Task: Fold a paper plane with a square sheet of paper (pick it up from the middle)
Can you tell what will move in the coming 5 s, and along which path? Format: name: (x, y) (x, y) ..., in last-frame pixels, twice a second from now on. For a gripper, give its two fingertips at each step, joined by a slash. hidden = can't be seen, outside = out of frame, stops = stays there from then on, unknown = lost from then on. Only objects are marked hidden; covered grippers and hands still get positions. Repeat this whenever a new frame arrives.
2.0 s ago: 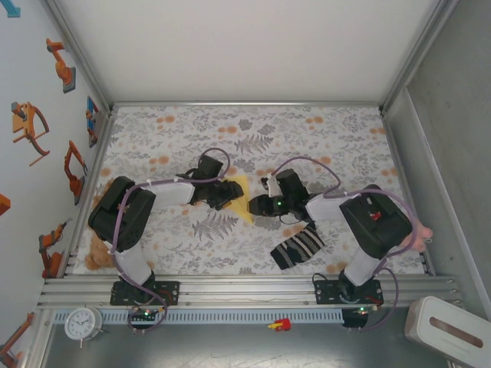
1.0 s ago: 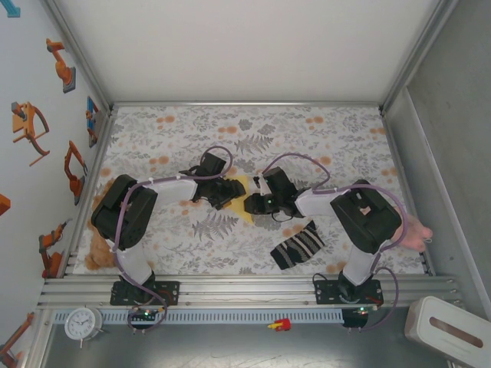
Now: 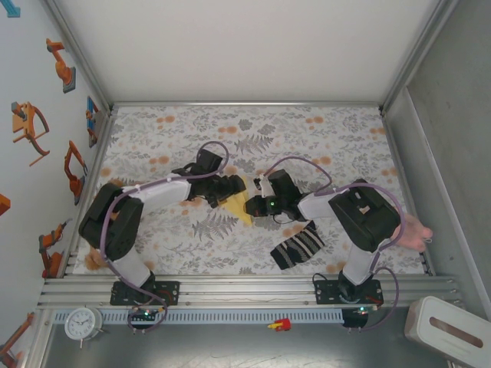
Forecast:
robot's right gripper: (244, 208)/(244, 208) (246, 210)/(246, 210) (247, 209)/(247, 209) (248, 208)/(248, 208) (248, 208)/(248, 208) (248, 208)/(249, 208) (252, 206)/(255, 207) (252, 202)/(255, 203) (244, 211)/(246, 211) stops

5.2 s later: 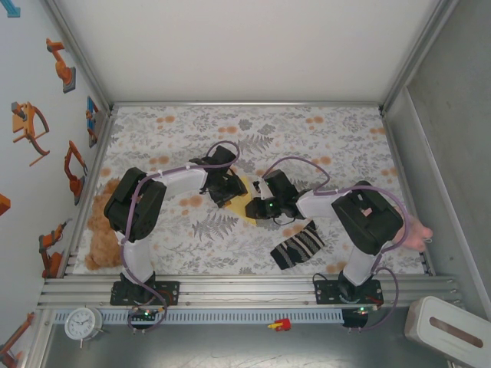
robot's left gripper: (230, 204)/(243, 198) (231, 202)/(244, 196) (232, 184)/(241, 180) (246, 193)/(248, 192) (241, 197)/(242, 197) (238, 198)/(239, 197) (238, 197)/(239, 197) (238, 197)/(239, 197) (238, 197)/(239, 197) (240, 196)/(242, 195) (241, 201)/(242, 200)
robot's right gripper: (245, 213)/(247, 213) (245, 214)/(248, 214) (246, 217)/(248, 217) (247, 218)/(248, 218) (247, 218)/(248, 218) (247, 218)/(248, 218) (247, 202)/(250, 202) (245, 206)/(247, 207) (247, 211)/(247, 211) stops

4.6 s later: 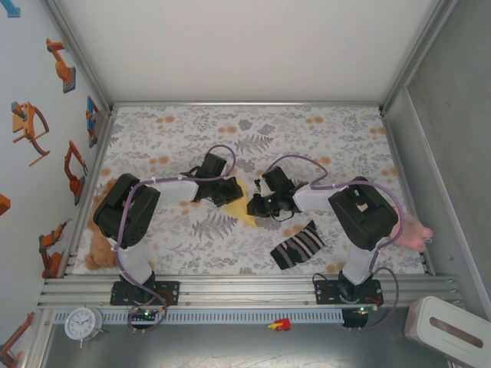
robot's right gripper: (247, 212)/(248, 212) (246, 210)/(247, 210) (245, 215)/(246, 215) (249, 215)/(250, 215) (253, 222)/(254, 222) (254, 222)/(254, 222) (254, 215)/(259, 216) (253, 221)/(255, 221) stops

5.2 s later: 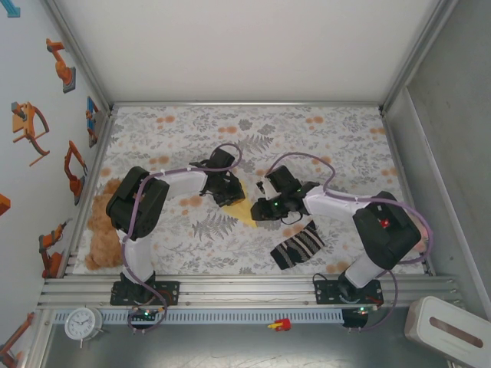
robot's left gripper: (240, 201)/(242, 200) (240, 201)/(242, 200) (239, 202)/(242, 201) (239, 202)/(241, 201) (240, 201)/(242, 200) (240, 201)/(243, 199) (228, 189)/(232, 186) (213, 178)/(217, 176) (197, 171)/(206, 165) (198, 187)/(208, 178) (208, 184)/(218, 176)
robot's right gripper: (252, 217)/(256, 217) (246, 218)/(247, 218) (247, 222)/(248, 222) (257, 233)/(257, 233) (246, 208)/(246, 208) (248, 215)/(248, 215) (248, 215)/(248, 215) (248, 215)/(248, 215) (243, 193)/(249, 194) (239, 196)/(243, 197) (237, 185)/(237, 185)

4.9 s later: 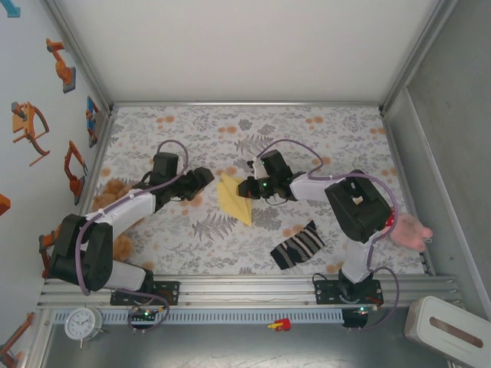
yellow folded paper: (235, 198) (228, 170) (231, 160) (234, 158) (237, 159) (224, 159) (214, 165) (213, 171) (216, 176) (217, 184) (221, 185)
robot's left gripper: (204, 187)/(213, 179) (225, 176)/(233, 169) (234, 170)/(238, 167) (236, 170)/(238, 168) (236, 171)/(237, 170) (223, 167)/(225, 167) (211, 171)/(214, 172) (214, 183)/(216, 186) (217, 186)/(224, 191) (240, 205)/(253, 206) (217, 188)/(232, 186)
robot's right gripper: (237, 192)/(237, 192) (234, 160)/(234, 160) (234, 153)/(234, 153) (235, 152)/(235, 152) (245, 151)/(247, 154) (268, 157)/(271, 161) (294, 164)/(301, 167) (301, 168)/(308, 171) (299, 170)/(307, 173) (298, 171)/(306, 175) (293, 172)/(302, 177)

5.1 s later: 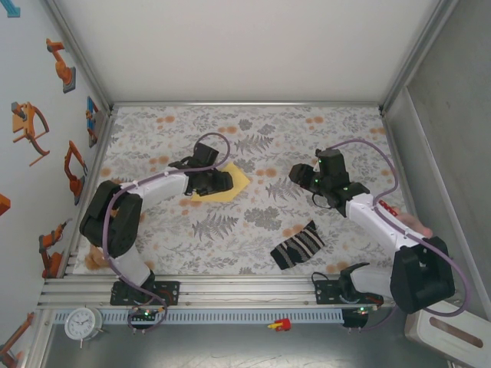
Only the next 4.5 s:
yellow folded paper: (222, 185) (219, 182) (223, 181) (243, 190) (247, 190) (248, 187) (249, 185) (251, 184) stops
robot's left gripper: (215, 188)/(229, 185) (209, 184)/(224, 180) (212, 183)/(223, 177) (236, 197)/(243, 189) (237, 197)/(243, 187) (237, 197)/(243, 187) (235, 199)/(243, 189) (229, 192)/(242, 191) (236, 193)/(246, 198) (237, 195)/(247, 202)
robot's right gripper: (292, 172)/(302, 177) (291, 173)/(300, 178) (284, 176)/(292, 182) (255, 197)/(262, 202) (251, 201)/(256, 206) (250, 195)/(253, 199) (254, 192)/(254, 192) (260, 190)/(260, 190) (258, 186)/(258, 186) (253, 186)/(253, 186)

